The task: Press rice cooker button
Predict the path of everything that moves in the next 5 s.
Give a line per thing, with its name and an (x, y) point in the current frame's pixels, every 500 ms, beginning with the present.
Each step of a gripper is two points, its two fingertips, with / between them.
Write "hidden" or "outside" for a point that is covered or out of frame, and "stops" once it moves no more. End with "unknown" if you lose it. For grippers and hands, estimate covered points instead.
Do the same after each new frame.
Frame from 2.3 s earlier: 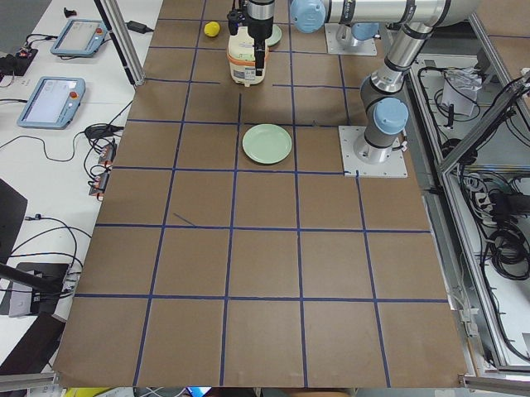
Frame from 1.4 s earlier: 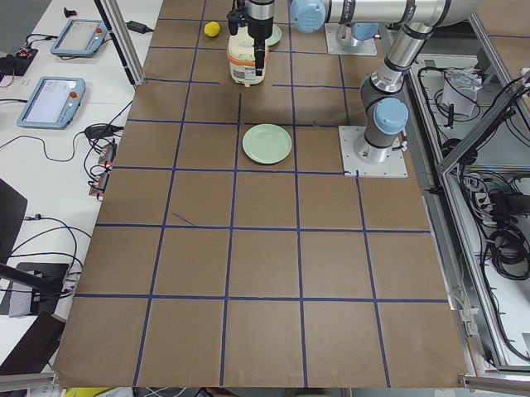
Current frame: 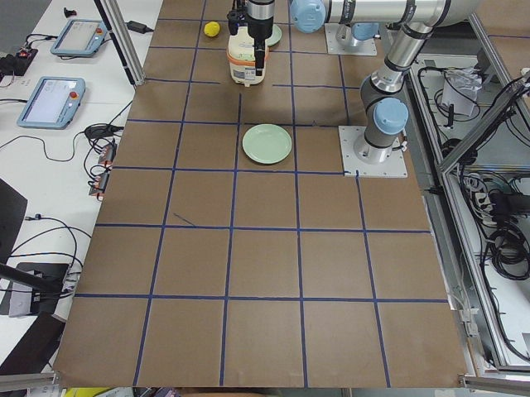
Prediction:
left gripper: (258, 44)/(258, 43) (258, 44)/(258, 43) (258, 44)/(258, 44) (258, 45)/(258, 44) (258, 45)/(258, 44) (258, 43)/(258, 43) (258, 40)/(258, 39) (258, 37)/(258, 36) (258, 34)/(258, 34) stops

